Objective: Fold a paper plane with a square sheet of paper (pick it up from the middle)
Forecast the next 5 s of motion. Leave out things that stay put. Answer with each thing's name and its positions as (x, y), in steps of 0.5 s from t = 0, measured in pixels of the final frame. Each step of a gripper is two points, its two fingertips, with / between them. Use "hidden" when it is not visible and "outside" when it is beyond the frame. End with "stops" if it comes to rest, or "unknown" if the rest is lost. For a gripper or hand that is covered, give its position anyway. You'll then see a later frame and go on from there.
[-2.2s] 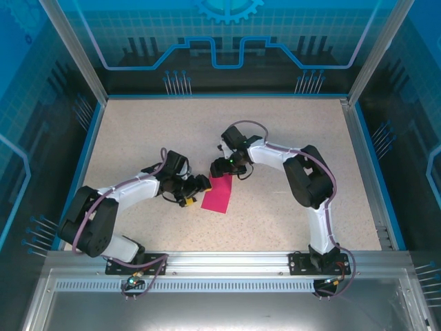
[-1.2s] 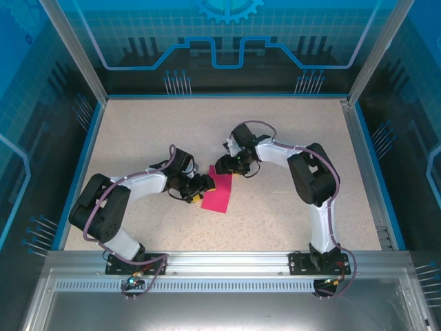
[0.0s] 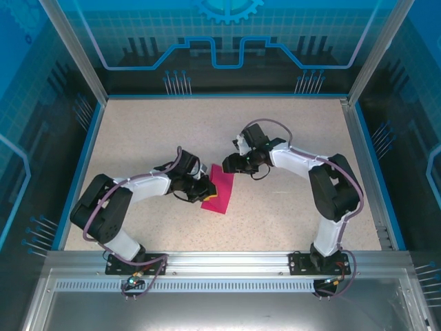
folded red paper: (218, 189) (215, 180) (216, 185) (218, 187) stops
robot's left gripper: (215, 196)/(217, 195) (215, 185)/(215, 185) (216, 190)/(216, 190) (214, 195)/(217, 194) (215, 196)/(219, 194) (218, 194)/(224, 190) (218, 193)/(226, 187) (218, 193)/(226, 187) (220, 191)/(223, 189) stops
robot's right gripper: (224, 170)/(236, 171) (229, 166)/(241, 167) (230, 168)/(238, 169) (222, 185)/(225, 185) (222, 188)/(225, 189) (221, 189)/(225, 189) (227, 184)/(232, 185) (232, 186)/(239, 187) (227, 186)/(232, 187) (228, 188)/(229, 188) (229, 190)/(230, 190)

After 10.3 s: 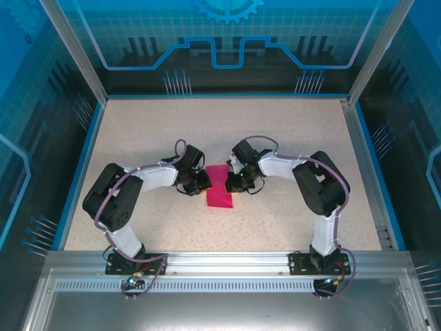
robot's left gripper: (206, 189)/(209, 188) (212, 184)/(214, 184) (216, 192)/(218, 191) stops
robot's right gripper: (228, 192)/(230, 192) (228, 192)/(230, 192) (228, 192)/(229, 192) (226, 190)/(228, 190) (224, 201)/(225, 201) (226, 204)/(228, 204) (228, 206)/(230, 205) (226, 206)/(228, 205) (227, 206)/(229, 205) (230, 207)/(231, 206) (227, 203)/(228, 202)

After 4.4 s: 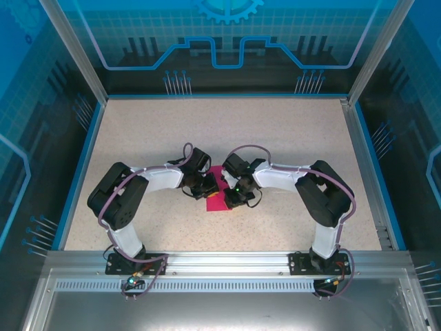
robot's left gripper: (215, 193)/(216, 193) (215, 193)/(216, 193) (216, 193)/(216, 193) (216, 193)/(216, 193) (216, 193)/(216, 193) (216, 193)/(216, 193) (222, 191)/(223, 190) (225, 201)/(226, 200) (224, 200)/(225, 199) (216, 193)/(217, 193) (205, 187)/(206, 186)

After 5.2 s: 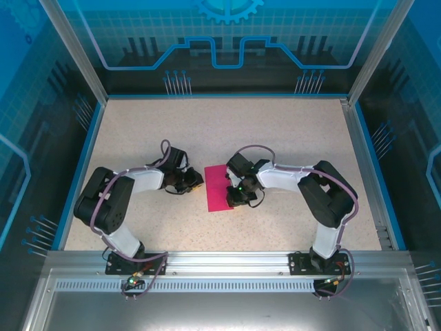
folded red paper: (218, 188) (218, 188) (218, 188) (219, 188) (219, 187) (219, 187) (215, 177) (196, 146) (181, 149) (192, 151) hidden
robot's left gripper: (199, 185)/(202, 183) (193, 176)/(202, 170) (197, 185)/(206, 176) (208, 190)/(217, 183) (215, 191)/(222, 185) (219, 189)/(221, 187) (218, 182)/(218, 182) (197, 149)/(197, 149) (189, 157)/(189, 157) (203, 167)/(203, 167) (210, 168)/(220, 173)
robot's right gripper: (231, 205)/(233, 205) (226, 184)/(235, 183) (225, 187)/(230, 187) (230, 186)/(232, 186) (230, 186)/(231, 186) (227, 180)/(235, 181) (241, 157)/(260, 160) (252, 153)/(273, 159) (259, 153)/(281, 161) (272, 166)/(295, 176) (278, 170)/(301, 181)

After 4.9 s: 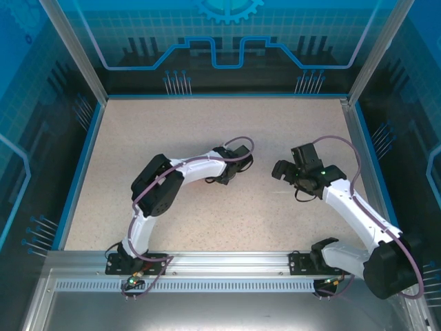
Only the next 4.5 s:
folded red paper: hidden (212, 170) (212, 170) (213, 171) (223, 181) stops
robot's left gripper: (207, 170)/(215, 174) (214, 156)/(230, 157) (163, 177)/(183, 164) (160, 181)/(178, 167) (167, 180)/(184, 167) (198, 183)/(203, 179) (210, 194)/(210, 194) (211, 200)/(212, 199) stops
robot's right gripper: (279, 172)/(301, 183) (262, 157)/(285, 165) (199, 162)/(213, 163) (190, 173)/(202, 173) (205, 192)/(215, 188) (214, 184)/(218, 185) (216, 187)/(218, 188) (214, 189)/(216, 189) (215, 192)/(217, 192) (228, 178)/(230, 179)

